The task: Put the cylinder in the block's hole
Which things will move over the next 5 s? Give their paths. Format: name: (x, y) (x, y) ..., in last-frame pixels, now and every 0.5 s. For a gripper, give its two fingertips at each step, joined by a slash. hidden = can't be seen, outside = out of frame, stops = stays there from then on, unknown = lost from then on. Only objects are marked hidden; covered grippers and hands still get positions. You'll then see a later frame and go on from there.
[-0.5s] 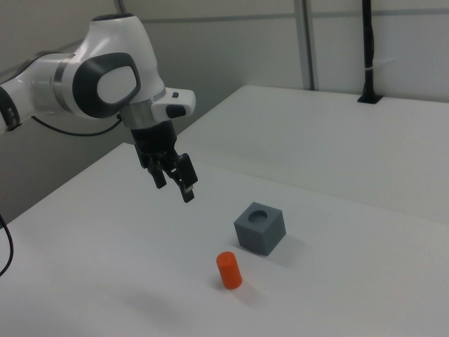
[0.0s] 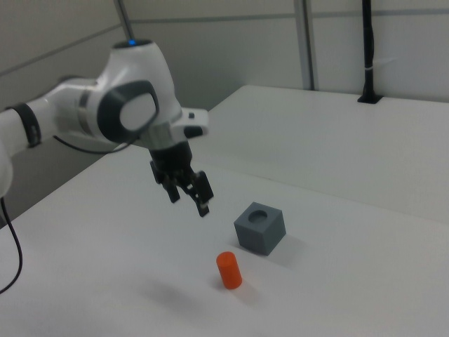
orange cylinder: (229, 270) (229, 270) (229, 270) (231, 264) (241, 232) (246, 223) (250, 214) (255, 204) (250, 213) stops
gripper: (204, 214)/(178, 201) (221, 257)/(195, 245) (237, 274)/(211, 261) (237, 274)/(221, 266) (247, 236)/(232, 230) (258, 201)/(244, 194) (263, 211)/(249, 205) (261, 207)/(248, 200) (256, 218)/(243, 211) (258, 201)/(236, 189) (222, 202)/(198, 188)

